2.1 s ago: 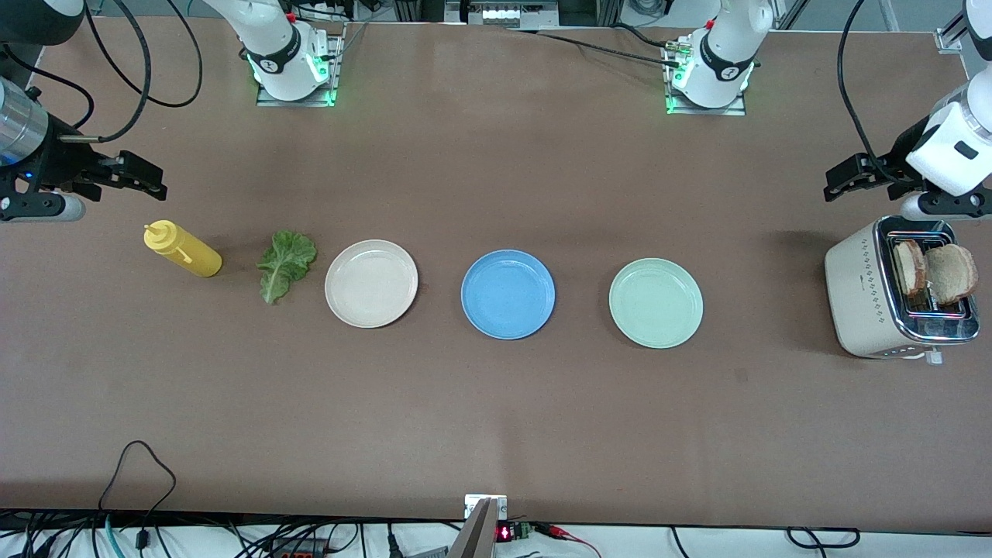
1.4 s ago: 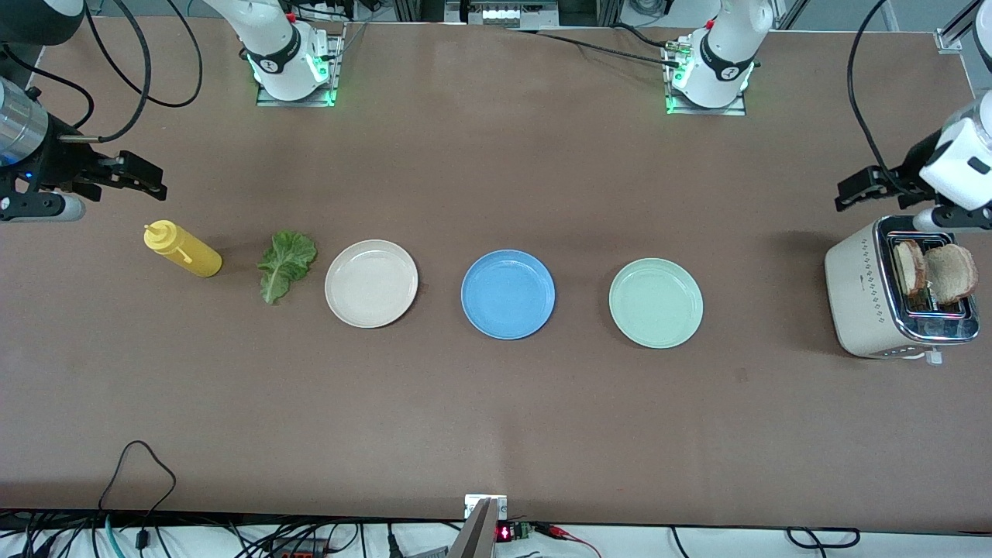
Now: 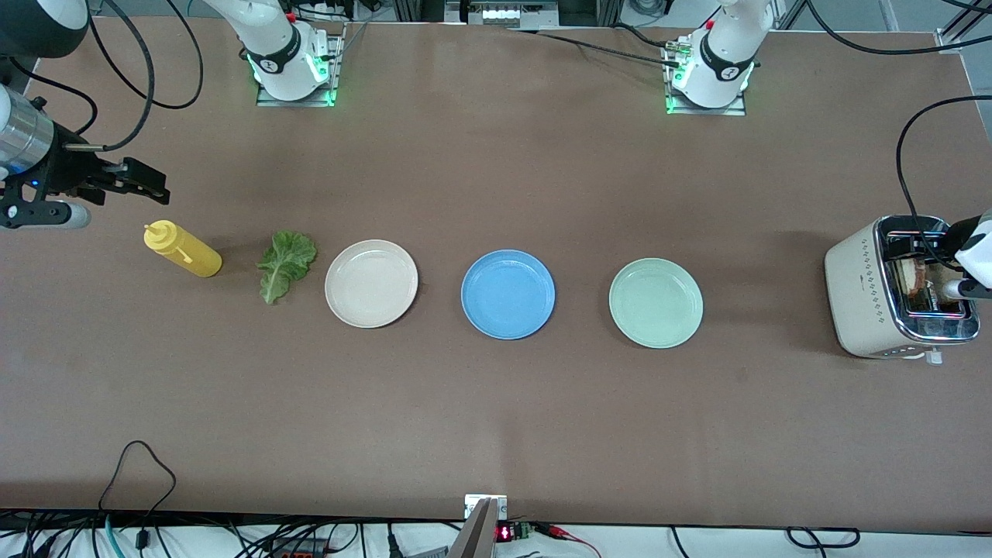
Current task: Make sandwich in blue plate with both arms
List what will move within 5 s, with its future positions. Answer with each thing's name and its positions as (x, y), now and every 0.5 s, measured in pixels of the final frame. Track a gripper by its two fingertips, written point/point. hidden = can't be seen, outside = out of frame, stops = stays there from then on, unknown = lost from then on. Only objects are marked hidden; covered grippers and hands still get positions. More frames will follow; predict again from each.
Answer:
bread slice: (907, 268) (911, 269) (945, 252) (831, 258) (657, 285) (561, 285) (522, 279) (509, 281) (498, 284) (508, 291) (511, 293)
green lettuce leaf: (285, 263) (285, 263) (285, 263) (285, 263) (285, 263) (285, 263) (285, 263) (285, 262) (285, 260) (284, 260) (284, 235)
robot's left gripper: (880, 258)/(917, 261) (895, 260)/(905, 261) (950, 241)/(955, 241) (866, 222)/(870, 223) (668, 268)/(671, 269) (566, 270)/(569, 271) (526, 264)/(529, 264) (504, 264)/(507, 265) (500, 269)/(505, 269) (507, 280)/(536, 284) (545, 301)/(579, 306)
robot's right gripper: (105, 200)/(164, 199) (122, 211)/(178, 210) (134, 217)/(189, 215) (187, 249)/(237, 247) (230, 267)/(274, 266) (250, 275)/(290, 274) (254, 277)/(292, 277) (257, 279)/(288, 279) (268, 280)/(278, 280) (268, 282)/(270, 282) (266, 262)/(269, 262)

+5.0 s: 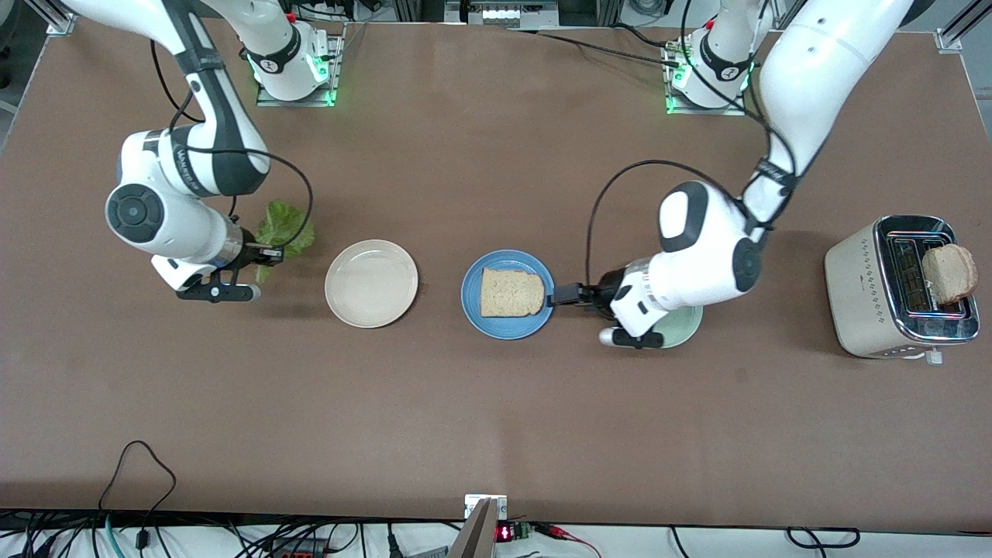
green lettuce leaf: (282, 236) (398, 226) (440, 245) (482, 264) (513, 279) stops
robot's left gripper: (544, 301)/(577, 306) (656, 302)/(701, 311) (807, 314)/(860, 311) (832, 271)/(890, 269) (826, 256)/(884, 254) (826, 252)/(884, 250) (826, 252)/(883, 250) (826, 252)/(883, 250) (826, 252)/(883, 250) (827, 253)/(885, 250) (861, 265)/(916, 261)
robot's right gripper: (266, 262)/(268, 262) (379, 246)/(381, 247) (457, 276)/(458, 278) (490, 286)/(491, 288) (486, 284)/(494, 293) (473, 274)/(499, 302) (393, 263)/(432, 284) (251, 231)/(302, 236) (149, 202)/(203, 200) (115, 215)/(172, 209) (85, 218)/(142, 216)

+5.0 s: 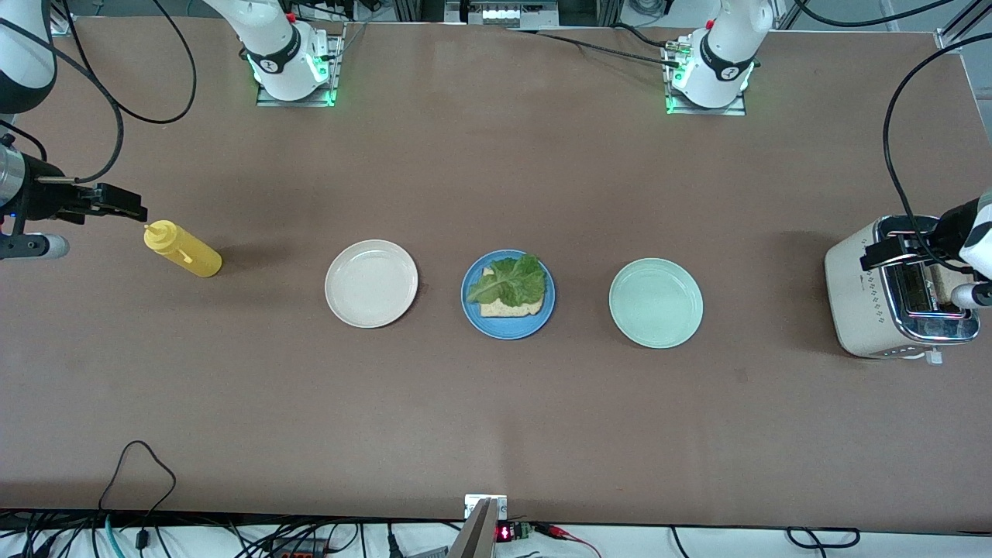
robot's right gripper: (85, 218)/(142, 216) (83, 212)/(141, 209) (84, 213)/(141, 210) (86, 213)/(144, 210) (94, 215)/(147, 200) (58, 206)/(93, 172) (84, 220)/(98, 177) (120, 230)/(128, 187) (137, 250)/(147, 209) (160, 262)/(169, 223) (172, 271)/(181, 232)

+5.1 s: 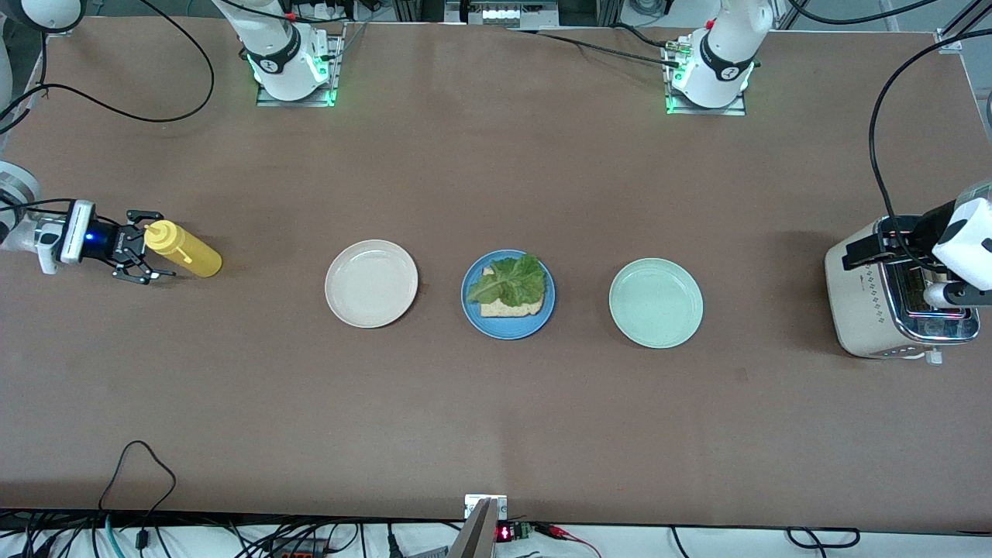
bread slice: (947, 273) (947, 273) (947, 273) (947, 273) (947, 273) (947, 273) (947, 273) (947, 273) (947, 273) (947, 273) (924, 264)
yellow mustard bottle: (184, 250) (184, 250) (191, 256) (193, 263) (182, 274) (208, 266) (298, 247) (392, 231) (425, 237) (429, 245) (363, 246)
robot's left gripper: (843, 265)/(899, 264) (843, 265)/(899, 264) (843, 265)/(899, 264) (843, 265)/(899, 264) (843, 265)/(899, 264) (847, 265)/(903, 264) (885, 278)/(941, 279) (937, 278)/(990, 286) (940, 268)/(986, 281) (934, 271)/(958, 280) (942, 273)/(947, 275)
robot's right gripper: (176, 272)/(184, 233) (189, 275)/(196, 236) (206, 273)/(210, 244) (220, 279)/(221, 258) (208, 289)/(209, 267) (214, 287)/(218, 262) (282, 255)/(291, 231) (378, 244)/(385, 223) (418, 257)/(421, 238) (413, 264)/(415, 244) (381, 275)/(387, 255)

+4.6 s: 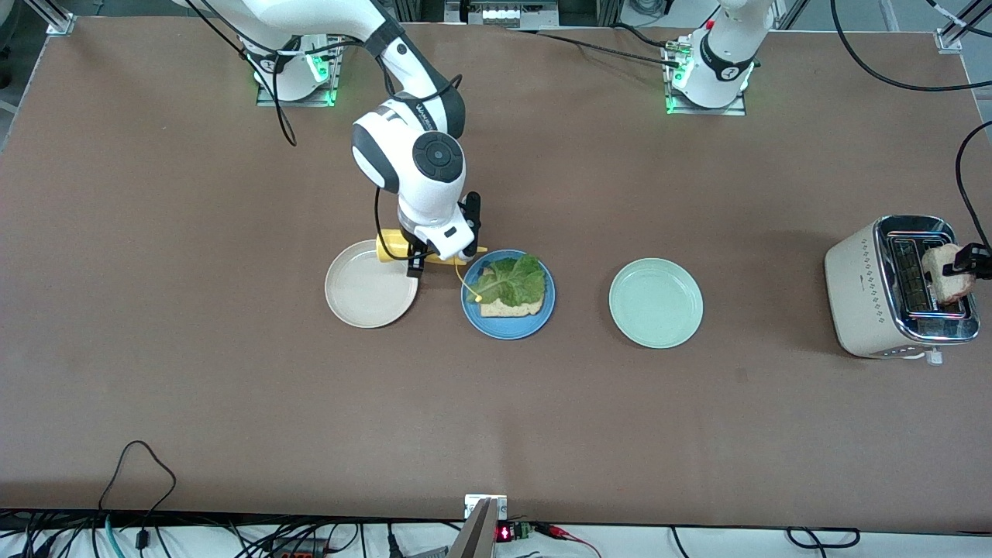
bread slice: (947, 273) (916, 261) (884, 249) (732, 252) (577, 279) (513, 280) (506, 278) (502, 276) (505, 277) (512, 281) (514, 281)
yellow mustard bottle: (428, 246) (341, 245) (254, 244) (186, 233) (184, 234) (189, 250) (186, 251) stops
robot's left gripper: (936, 272)/(952, 278) (950, 273)/(955, 275) (963, 243)/(968, 246) (744, 247)/(749, 249) (582, 277)/(585, 278) (518, 274)/(521, 274) (510, 271)/(513, 272) (510, 271)/(513, 272) (514, 275)/(519, 277) (517, 279)/(541, 289) (534, 296)/(561, 309)
robot's right gripper: (412, 264)/(415, 245) (357, 276)/(364, 255) (244, 271)/(249, 248) (197, 256)/(198, 234) (209, 250)/(210, 230) (213, 263)/(214, 245) (206, 268)/(208, 239) (195, 271)/(199, 233) (167, 270)/(175, 232) (89, 272)/(99, 228) (4, 241)/(21, 186)

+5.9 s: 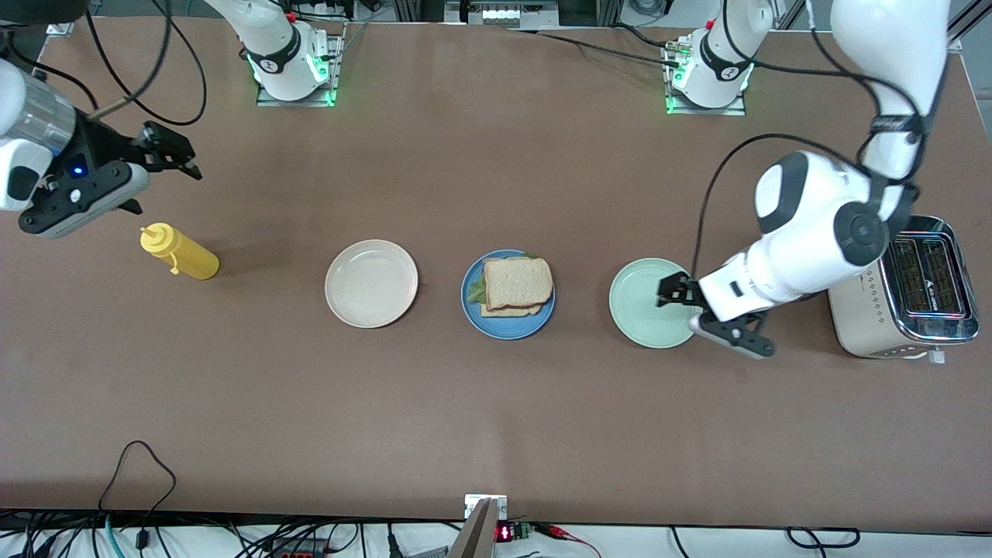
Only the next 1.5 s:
robot's left gripper: (659, 303)/(702, 322) (814, 291)/(871, 295) (852, 236)/(914, 237) (840, 206)/(900, 207)
robot's right gripper: (141, 207)/(196, 176) (128, 206)/(187, 188) (115, 208)/(175, 192) (114, 207)/(175, 191)

